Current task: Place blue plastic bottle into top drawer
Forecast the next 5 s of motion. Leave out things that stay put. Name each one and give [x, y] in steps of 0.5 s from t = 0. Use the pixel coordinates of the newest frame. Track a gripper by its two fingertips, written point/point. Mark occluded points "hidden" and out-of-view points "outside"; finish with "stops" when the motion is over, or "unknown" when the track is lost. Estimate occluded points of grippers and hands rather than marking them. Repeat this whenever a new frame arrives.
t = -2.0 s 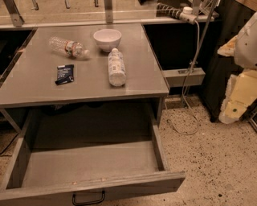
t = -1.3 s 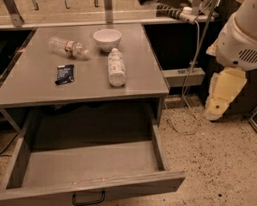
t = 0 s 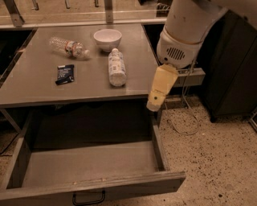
robot gripper: [152, 109]/[162, 53] [147, 107]/[159, 52] [133, 105]/[149, 51] [128, 91]/[148, 43] [128, 84]/[150, 39] [117, 85]/[146, 47] [105, 85]/[143, 56] [105, 84]/[142, 55] [100, 79]/[138, 53] [94, 71]/[132, 47] [93, 70]/[131, 47]

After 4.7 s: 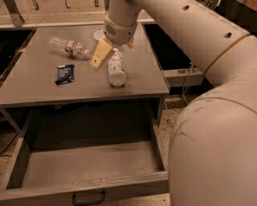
blue-labeled plastic bottle: [117, 68] [117, 68] [117, 68] [117, 68] [117, 68] [117, 68] [117, 67] [118, 66] [119, 65] [118, 65] [123, 64]
robot gripper: [93, 70]/[131, 47] [93, 70]/[130, 46] [95, 68]/[132, 46] [98, 67]/[136, 46] [101, 65]/[139, 46] [103, 69]/[140, 51] [102, 74]/[136, 60] [105, 78]/[131, 67] [112, 78]/[129, 66] [112, 77]/[128, 66] [117, 77]/[133, 65]

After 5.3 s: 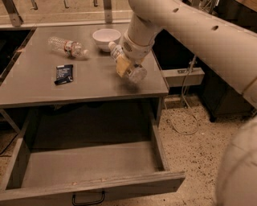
blue-labeled plastic bottle: [128, 63] [136, 68] [139, 71] [134, 83] [129, 96] [122, 109] [113, 126] [104, 133] [96, 135] [90, 138] [87, 140]
robot gripper: [121, 77]/[137, 65] [128, 83]/[145, 70] [131, 88]/[148, 74] [126, 101]/[143, 86] [121, 114]/[139, 98] [115, 129]/[132, 112] [104, 146]/[122, 130] [97, 153]/[114, 137] [89, 154]/[105, 139] [83, 156]/[98, 142] [81, 157]/[96, 144]

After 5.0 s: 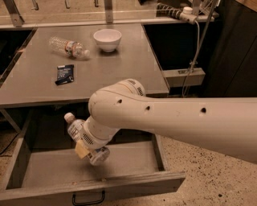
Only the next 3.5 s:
blue-labeled plastic bottle: [87, 140] [87, 143] [87, 145] [88, 148] [89, 149] [90, 149] [90, 150] [77, 158]
robot gripper: [81, 157]/[96, 144] [81, 159]/[96, 146] [81, 161]/[96, 149] [82, 162]/[96, 150] [83, 163]/[97, 151] [84, 164]/[98, 152] [84, 164]/[98, 152] [73, 170]/[101, 147]

